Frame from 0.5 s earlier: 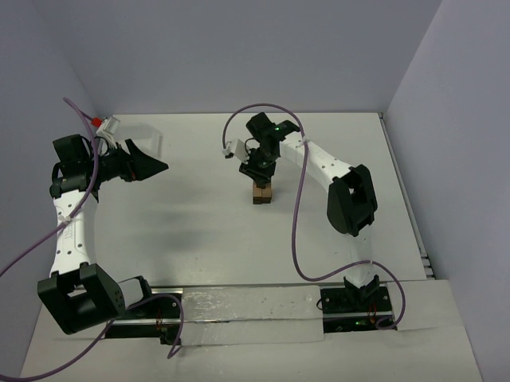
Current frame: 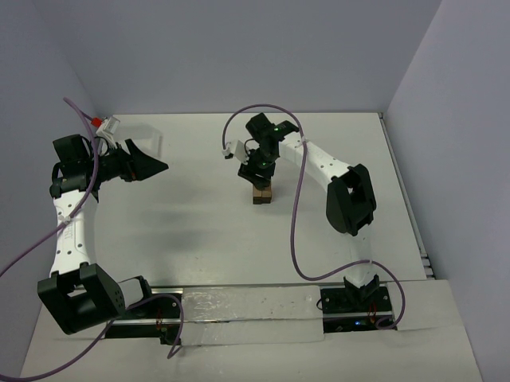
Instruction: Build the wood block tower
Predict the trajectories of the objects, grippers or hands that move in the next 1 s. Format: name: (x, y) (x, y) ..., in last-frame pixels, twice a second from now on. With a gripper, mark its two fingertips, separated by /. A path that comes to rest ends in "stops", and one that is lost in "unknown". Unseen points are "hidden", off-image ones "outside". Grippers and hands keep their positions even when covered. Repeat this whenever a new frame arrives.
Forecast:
robot's left gripper: (155, 165)/(167, 164) (154, 165)/(166, 164) (135, 167)/(157, 165)
robot's right gripper: (258, 189)/(261, 176) (252, 183)/(259, 160) (282, 144)/(304, 128)

